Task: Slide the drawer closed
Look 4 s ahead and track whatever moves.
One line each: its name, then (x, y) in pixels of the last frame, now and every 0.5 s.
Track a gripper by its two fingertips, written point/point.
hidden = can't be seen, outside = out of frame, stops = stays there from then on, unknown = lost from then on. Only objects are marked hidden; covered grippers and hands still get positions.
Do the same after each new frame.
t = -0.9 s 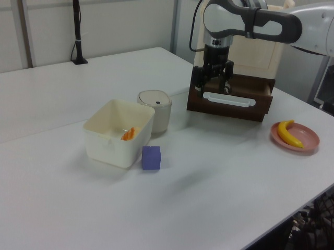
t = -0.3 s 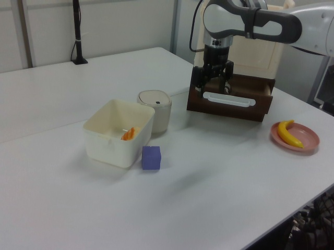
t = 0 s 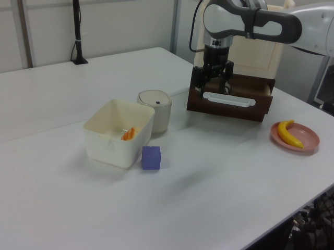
brown drawer with white handle: (232, 94) (232, 94) (232, 94) (232, 94) (233, 92) (234, 82) stops
gripper: (221, 92)/(201, 98) (216, 96)/(196, 101) (208, 99)/(195, 103) (208, 106)/(207, 106) (219, 105)/(219, 105) (228, 92)/(228, 92) (219, 99)/(217, 99) (210, 95)/(194, 98) unknown

